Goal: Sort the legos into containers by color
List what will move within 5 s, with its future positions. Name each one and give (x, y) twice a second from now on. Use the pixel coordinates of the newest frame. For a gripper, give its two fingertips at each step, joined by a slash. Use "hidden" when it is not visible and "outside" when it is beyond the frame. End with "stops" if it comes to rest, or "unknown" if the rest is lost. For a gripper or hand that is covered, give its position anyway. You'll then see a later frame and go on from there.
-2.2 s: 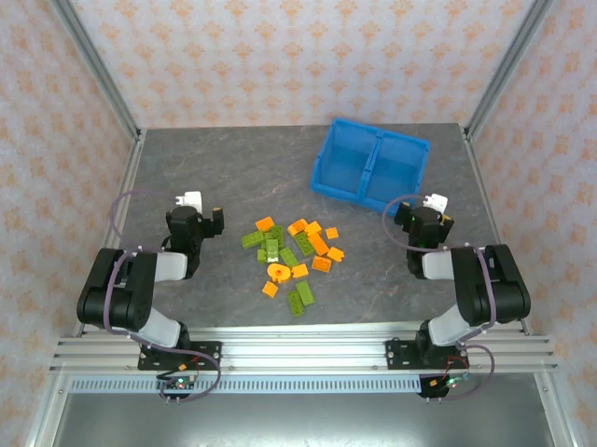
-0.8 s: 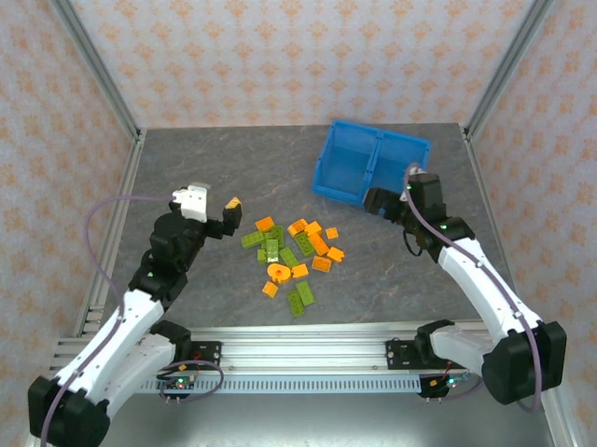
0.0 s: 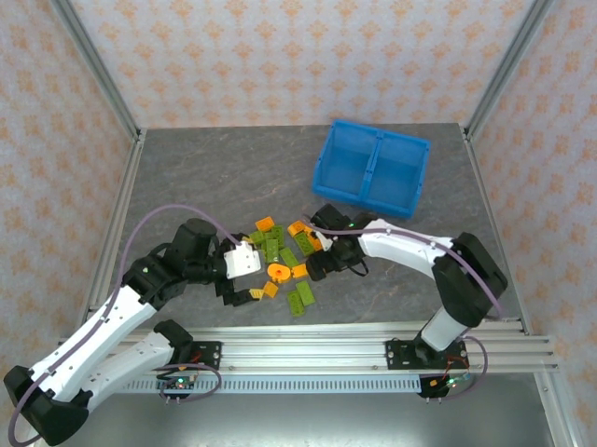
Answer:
long orange brick: (318, 244) hidden hidden hidden hidden hidden hidden (331, 224) stops
wide orange brick: hidden hidden (320, 263) hidden hidden (318, 257) (318, 257) hidden (393, 180) hidden hidden
robot's left gripper: (256, 250)/(262, 289) (256, 252)/(262, 291) (257, 254)/(262, 293) (258, 254)/(263, 293) (258, 254)/(263, 293) (259, 255)/(264, 295) (259, 255)/(264, 295) (259, 249)/(267, 289) (255, 239)/(269, 276) (254, 238)/(269, 275) (263, 252)/(269, 291)
robot's right gripper: (316, 273)/(339, 263) (311, 273)/(332, 262) (314, 268)/(328, 261) (314, 261)/(323, 256) (304, 250)/(322, 240) (310, 255)/(321, 249) (310, 251)/(318, 247) (369, 166)/(378, 167) (394, 167)/(404, 171) (392, 165)/(406, 171) (328, 241)/(356, 234)

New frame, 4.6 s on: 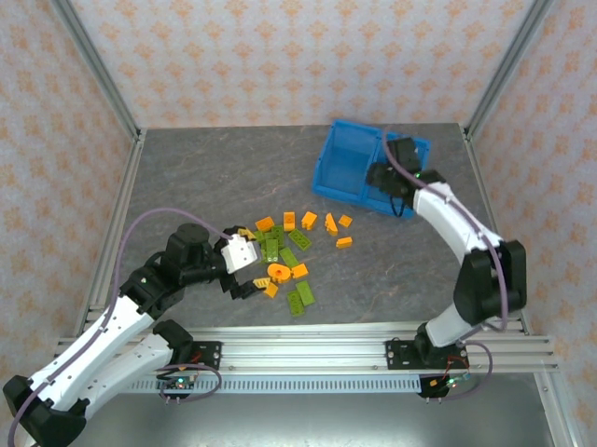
small orange brick: (344, 242) hidden hidden hidden hidden hidden hidden (398, 162) stops
robot's left gripper: (256, 240)/(269, 277) (263, 252)/(269, 291) (264, 253)/(269, 291) (264, 253)/(270, 292) (261, 247)/(269, 286) (256, 240)/(269, 277) (242, 226)/(266, 254) (264, 221)/(292, 218) (288, 247)/(309, 236) (296, 242)/(313, 232) (291, 247)/(307, 238)
robot's right gripper: (375, 176)/(393, 182) (330, 246)/(358, 238) (334, 250)/(352, 245) (335, 247)/(347, 243) (377, 181)/(389, 184) (390, 158)/(405, 166) (388, 165)/(405, 174) (336, 213)/(359, 217) (344, 239)/(372, 243) (350, 239)/(380, 242) (352, 238)/(383, 240)

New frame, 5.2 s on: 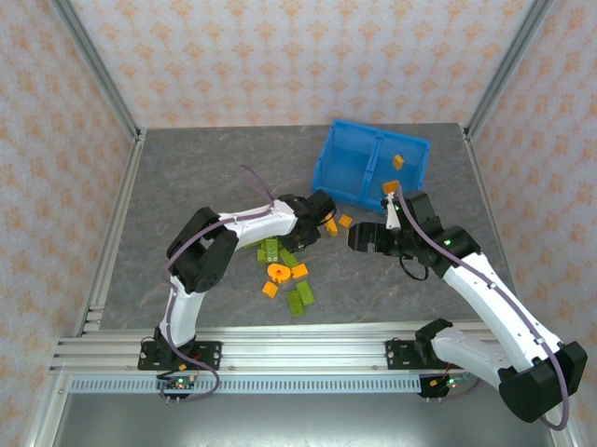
long orange brick: (331, 224) (331, 224) (331, 224) (331, 224) (331, 224) (331, 224) (331, 224) (331, 224) hidden hidden (378, 170)
robot's left gripper: (294, 245)/(303, 241) (304, 226)/(311, 224) (340, 145)/(348, 144) (337, 161)/(350, 162) (329, 147)/(345, 151) (284, 222)/(299, 258) (272, 258)/(275, 298) (276, 259)/(276, 299) (271, 244)/(277, 285) stops
robot's right gripper: (353, 237)/(384, 240) (351, 238)/(382, 241) (357, 232)/(388, 237) (358, 230)/(389, 236) (357, 229)/(388, 237) (334, 230)/(353, 232) (325, 229)/(339, 229) (329, 228)/(334, 228) (395, 181)/(400, 183) (389, 177)/(398, 180) (379, 187)/(396, 193)

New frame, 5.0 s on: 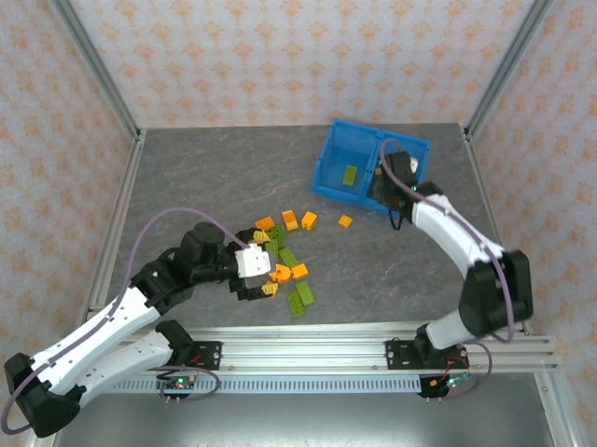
small square orange brick: (345, 221) hidden hidden hidden hidden hidden hidden hidden (390, 168) stops
robot's left gripper: (270, 242)/(277, 282) (271, 244)/(278, 283) (270, 244)/(277, 283) (270, 244)/(276, 283) (270, 243)/(276, 283) (267, 238)/(276, 278) (261, 219)/(284, 246) (287, 207)/(314, 218) (303, 206)/(321, 214) (307, 218)/(315, 222) (366, 190)/(375, 195)
robot's right gripper: (377, 188)/(395, 194) (342, 216)/(362, 223) (338, 216)/(353, 221) (343, 220)/(352, 223) (362, 195)/(370, 199) (397, 162)/(408, 167) (393, 166)/(408, 174) (358, 212)/(378, 218) (357, 239)/(377, 246) (358, 239)/(379, 246) (386, 225)/(411, 236)

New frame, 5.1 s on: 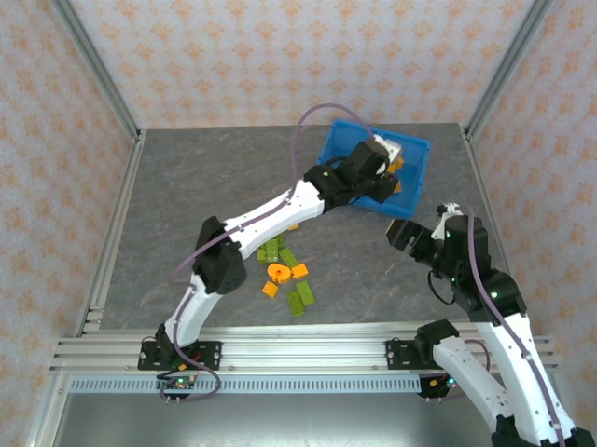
green studded brick: (296, 304) (296, 304) (296, 304) (296, 304) (296, 304) hidden hidden hidden hidden hidden (339, 154)
robot's left gripper: (380, 176)/(389, 181) (389, 172)/(403, 180) (375, 160)/(399, 174) (274, 226)/(291, 265) (234, 285)/(234, 325) (231, 285)/(232, 325) (232, 285)/(231, 325) (232, 285)/(232, 325) (261, 260)/(266, 301) (260, 225)/(279, 260) (251, 225)/(272, 259)
robot's right gripper: (393, 226)/(417, 237) (401, 229)/(424, 243) (398, 229)/(422, 243) (338, 264)/(361, 268) (290, 306)/(308, 303) (279, 308)/(297, 303) (293, 303)/(305, 299) (297, 295)/(304, 292) (366, 194)/(373, 195) (344, 150)/(350, 151) (337, 157)/(350, 160)

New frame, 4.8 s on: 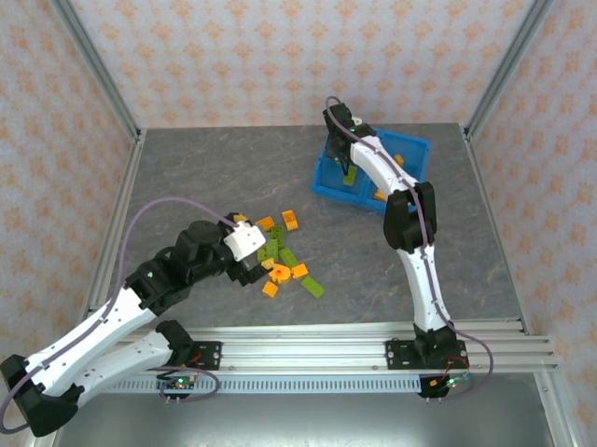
green flat brick: (312, 287) (312, 287) (312, 287) hidden hidden (325, 183) hidden (337, 170) stops
robot's left gripper: (250, 224)/(271, 258) (259, 247)/(268, 286) (270, 267)/(265, 307) (269, 262)/(266, 301) (268, 256)/(268, 296) (244, 207)/(270, 233) (210, 205)/(244, 218) (205, 211)/(240, 215) (224, 233)/(255, 222) (240, 247)/(266, 235) (245, 243)/(264, 234)
robot's right gripper: (336, 151)/(348, 154) (315, 202)/(331, 198) (304, 293)/(326, 279) (313, 295)/(326, 287) (313, 276)/(321, 273) (325, 159)/(333, 160) (329, 158)/(341, 161) (332, 154)/(348, 159) (293, 250)/(312, 244) (295, 264)/(317, 257) (296, 263)/(318, 257)

